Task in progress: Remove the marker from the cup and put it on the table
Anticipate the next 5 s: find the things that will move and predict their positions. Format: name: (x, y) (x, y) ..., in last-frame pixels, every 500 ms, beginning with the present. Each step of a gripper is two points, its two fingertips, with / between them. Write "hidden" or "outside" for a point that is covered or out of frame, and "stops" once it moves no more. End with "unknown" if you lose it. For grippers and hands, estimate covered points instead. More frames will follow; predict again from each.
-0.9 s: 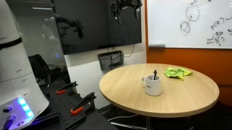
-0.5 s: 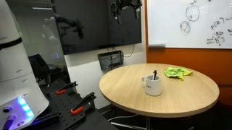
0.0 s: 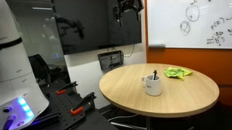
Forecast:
black and white marker: (153, 81) (153, 81) (153, 81) (153, 81) (153, 81) (153, 81) (153, 81) (153, 81) (152, 81) (152, 80) (152, 71)
gripper: (139, 22)/(123, 26) (143, 49)/(129, 50) (156, 63)/(143, 62) (158, 71)/(145, 69) (155, 75)/(150, 74) (155, 77)/(149, 76) (155, 80)/(151, 78) (157, 80)/(149, 77) (155, 80)/(152, 79) (155, 79)/(152, 78) (156, 70)/(153, 70)

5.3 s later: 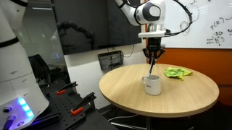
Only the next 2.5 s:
black and white marker: (151, 67) (139, 66) (130, 68) (127, 77) (128, 83) (128, 83)
gripper: (154, 65)/(151, 64) (141, 57)/(138, 57) (132, 68)/(130, 67) (128, 75)/(126, 74) (134, 72)/(127, 71) (142, 60)/(131, 59)

